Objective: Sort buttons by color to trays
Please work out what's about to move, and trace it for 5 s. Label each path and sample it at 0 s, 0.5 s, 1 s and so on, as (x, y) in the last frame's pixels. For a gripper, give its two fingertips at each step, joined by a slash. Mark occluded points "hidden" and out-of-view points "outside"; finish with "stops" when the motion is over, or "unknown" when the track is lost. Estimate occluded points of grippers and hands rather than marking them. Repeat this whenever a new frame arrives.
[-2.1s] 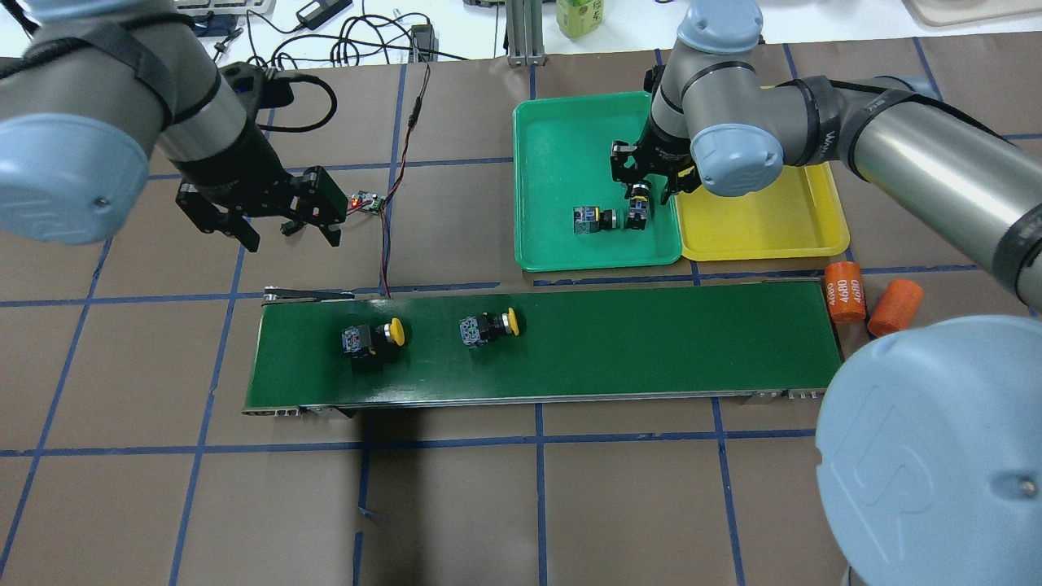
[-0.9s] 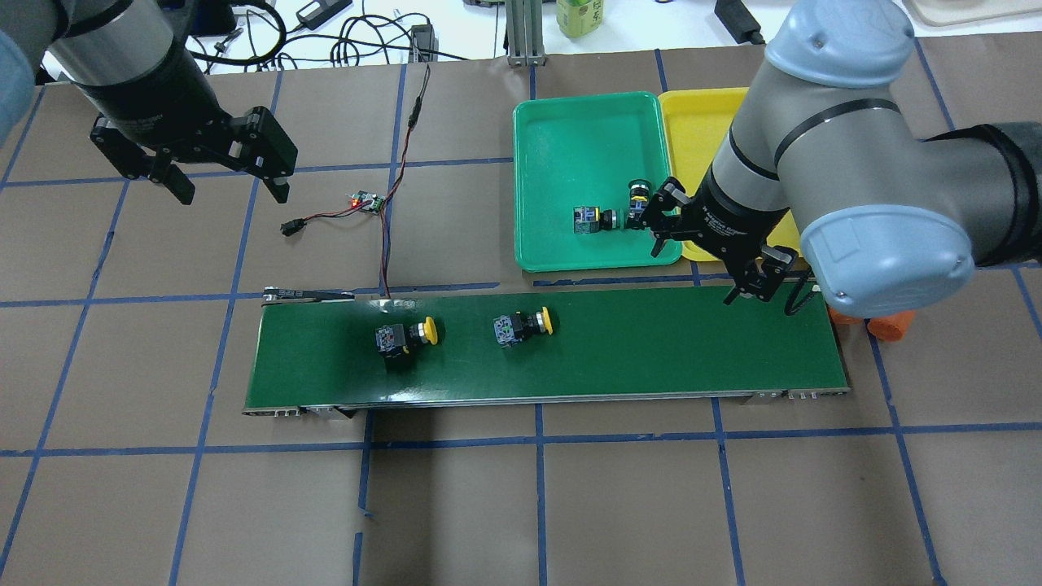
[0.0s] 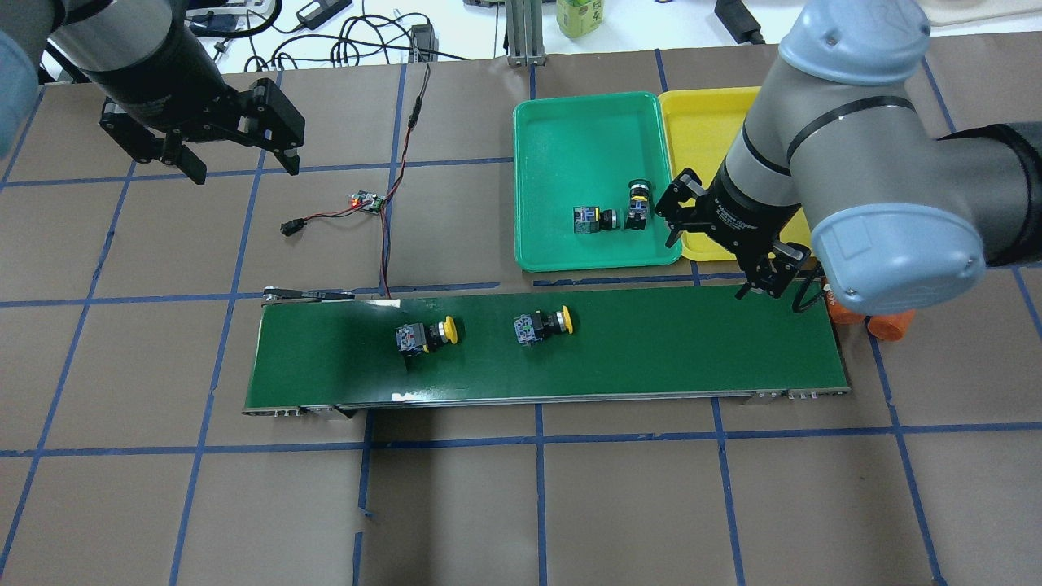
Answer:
yellow-capped push button: (544, 326) (556, 325) (568, 324) (581, 324) (595, 324) (607, 322) (619, 322) (628, 317) (641, 288) (678, 240) (740, 201)
yellow-capped push button: (427, 335) (439, 335) (451, 335) (463, 335) (476, 334) (489, 334) (502, 334) (513, 332) (525, 332) (538, 332) (552, 331)
robot's right gripper: (675, 245)/(738, 291) (677, 241)/(739, 289) (679, 246)/(724, 305) (637, 254)/(668, 314) (617, 265)/(645, 321) (613, 277)/(640, 332) (614, 288)/(640, 339) (622, 307)/(634, 330) (628, 281)/(640, 302) (679, 223)/(694, 242) (747, 183)/(766, 198)

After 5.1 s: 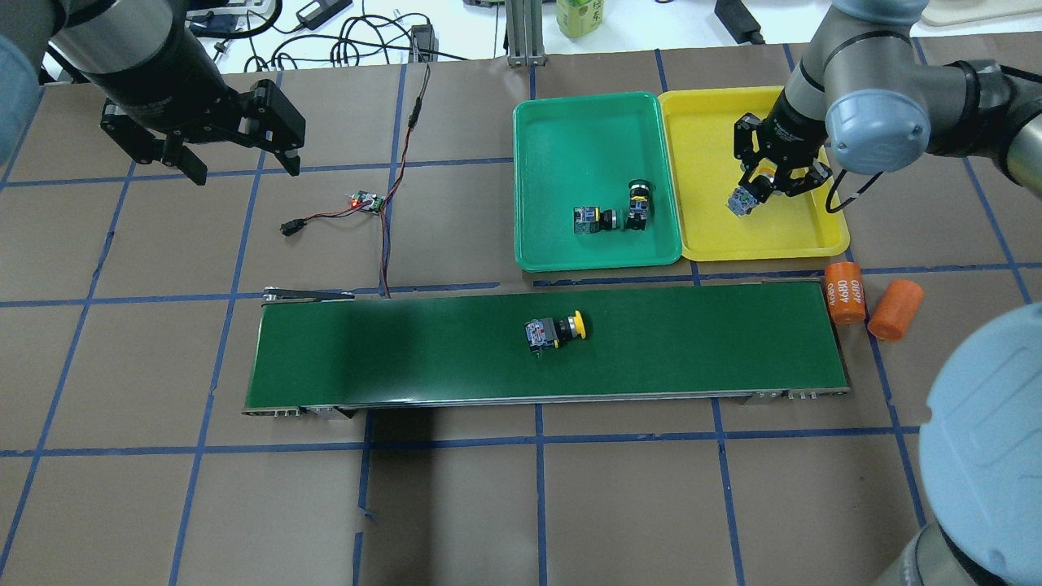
yellow-capped push button: (754, 192) (738, 185) (723, 177) (721, 176) (721, 176) (721, 176) hidden hidden hidden hidden hidden
yellow-capped push button: (555, 330) (569, 330) (582, 329) (594, 329) (607, 329) (619, 328) (634, 327) (645, 327) (652, 320) (659, 267) (696, 221)
robot's right gripper: (747, 181)/(766, 196) (738, 182)/(770, 206) (739, 185)/(791, 224) (727, 229)/(782, 279) (693, 275)/(738, 331) (660, 285)/(698, 340) (640, 292)/(676, 345) (637, 287)/(673, 339) (638, 304)/(662, 338) (645, 264)/(664, 287) (718, 191)/(741, 209)

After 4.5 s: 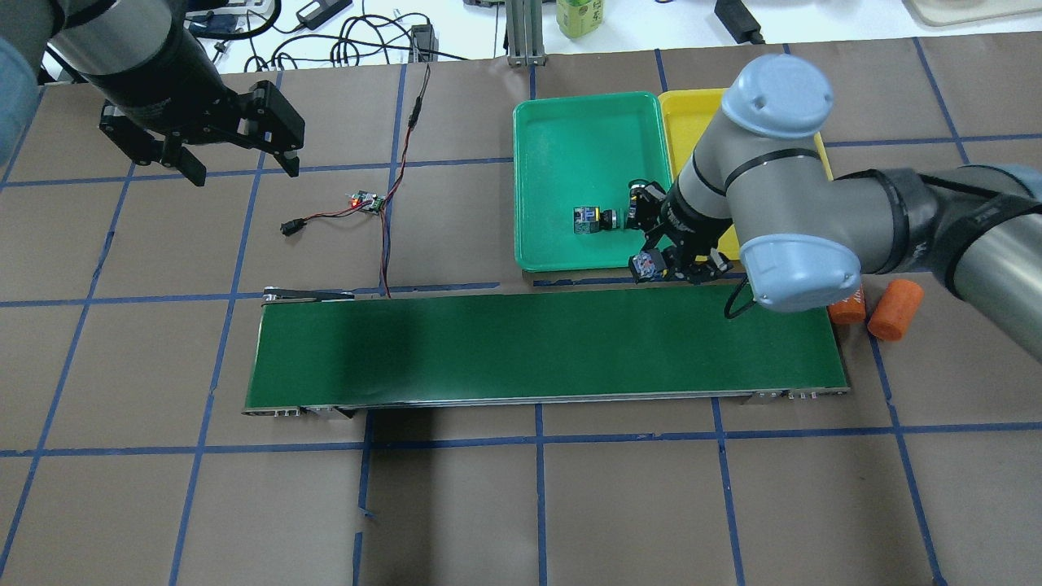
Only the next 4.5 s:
yellow-capped push button: (659, 262) (701, 219) (751, 191) (746, 204) stops
robot's right gripper: (649, 255)/(669, 278) (723, 188)/(746, 206) (741, 181)/(767, 200) (735, 169)/(791, 204) (733, 196)/(813, 219) (764, 238)/(861, 248) (761, 224)/(856, 233) stops

